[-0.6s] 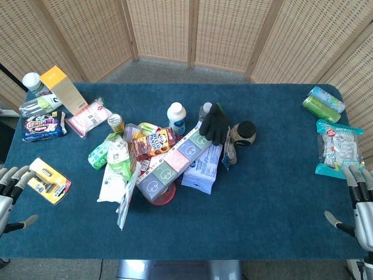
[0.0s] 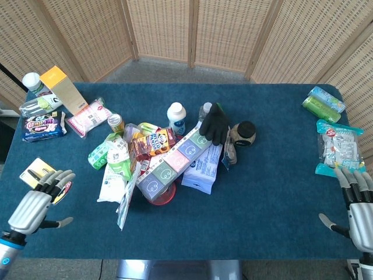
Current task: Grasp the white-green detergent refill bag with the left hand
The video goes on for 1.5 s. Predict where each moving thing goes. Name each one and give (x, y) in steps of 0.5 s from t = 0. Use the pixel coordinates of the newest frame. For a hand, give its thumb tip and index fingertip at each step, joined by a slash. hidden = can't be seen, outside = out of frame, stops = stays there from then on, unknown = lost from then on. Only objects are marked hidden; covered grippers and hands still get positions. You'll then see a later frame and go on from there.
flat white-green plastic refill bag: (128, 196) (128, 196) (138, 196) (135, 199)
left robot hand: (73, 219)/(75, 174) (108, 213)/(112, 171) (132, 206)/(139, 165) (133, 202)/(138, 182)

